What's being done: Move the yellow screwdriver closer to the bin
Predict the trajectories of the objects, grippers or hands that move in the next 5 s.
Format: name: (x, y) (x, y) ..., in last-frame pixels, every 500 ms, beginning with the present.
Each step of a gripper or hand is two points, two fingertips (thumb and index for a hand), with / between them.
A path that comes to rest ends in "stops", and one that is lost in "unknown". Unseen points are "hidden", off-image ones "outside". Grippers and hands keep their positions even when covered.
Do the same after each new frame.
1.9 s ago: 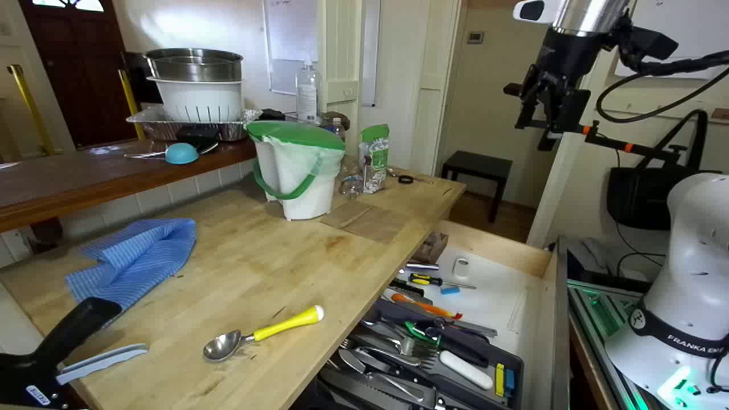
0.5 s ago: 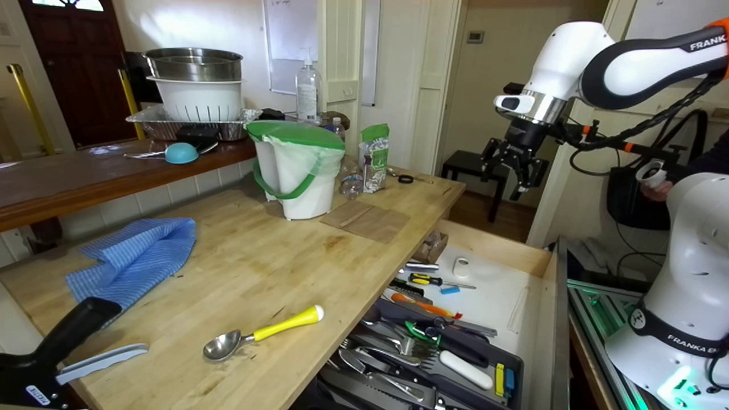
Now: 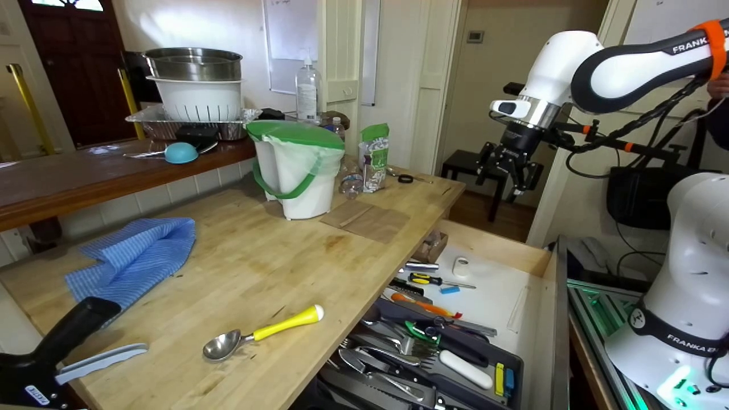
human hand: (719, 76)/(709, 87) (709, 122)/(692, 131) (712, 110)/(698, 122) (715, 94)/(704, 109) (721, 108)/(713, 124) outside outside outside outside outside outside
gripper: (479, 187)/(507, 203) (477, 203)/(501, 216) (483, 239)/(497, 248) (471, 240)/(477, 255) (460, 235)/(467, 251) (438, 238)/(445, 255) (434, 264)/(440, 282) (441, 266)/(437, 285) (436, 262)/(433, 283) (425, 256)/(423, 279) (428, 263)/(426, 287)

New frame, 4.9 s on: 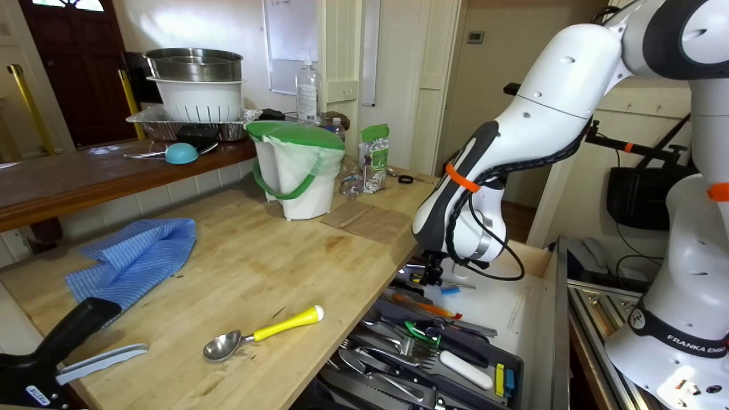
gripper: (423, 259)/(422, 283) (426, 261)/(423, 286) (425, 257)/(422, 280) (443, 249)/(437, 270) (434, 259)/(432, 281) (446, 264)/(444, 288) (445, 269)/(443, 293) (442, 273)/(440, 296) (433, 273)/(430, 294) (430, 278)/(427, 292) (433, 277)/(431, 283)

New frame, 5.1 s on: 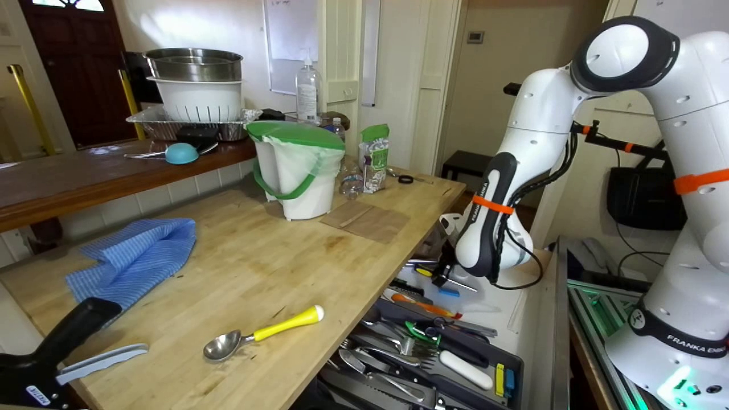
yellow and black screwdriver: (440, 278) (446, 266) (444, 267) (441, 267) (439, 264) (438, 260) (436, 233) (432, 207) (425, 198) (416, 199) (397, 206)
gripper: (434, 276)/(433, 282) (445, 265)/(444, 271) (439, 264)/(441, 271) (431, 263)/(434, 270) (439, 261)/(443, 267) (439, 262)/(444, 268) (432, 243)/(439, 249) (429, 199)/(433, 206) (419, 200)/(420, 207) (415, 200)/(416, 207) (395, 208)/(397, 216)

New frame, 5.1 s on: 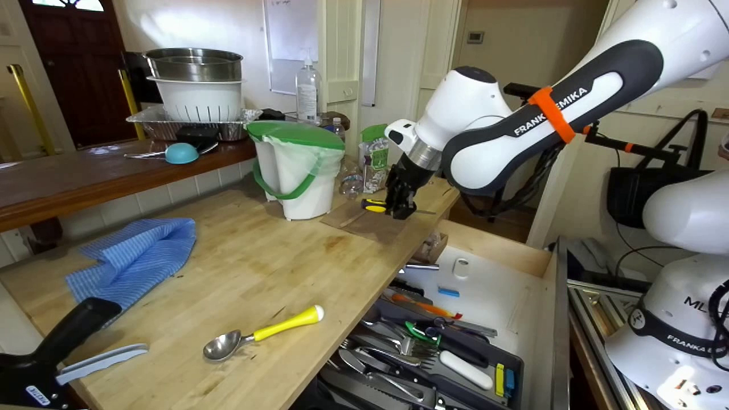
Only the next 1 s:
yellow and black screwdriver: (391, 208) (366, 237) (346, 243)
gripper: (388, 210)/(390, 217) (360, 233)/(363, 241) (346, 253)/(348, 259)

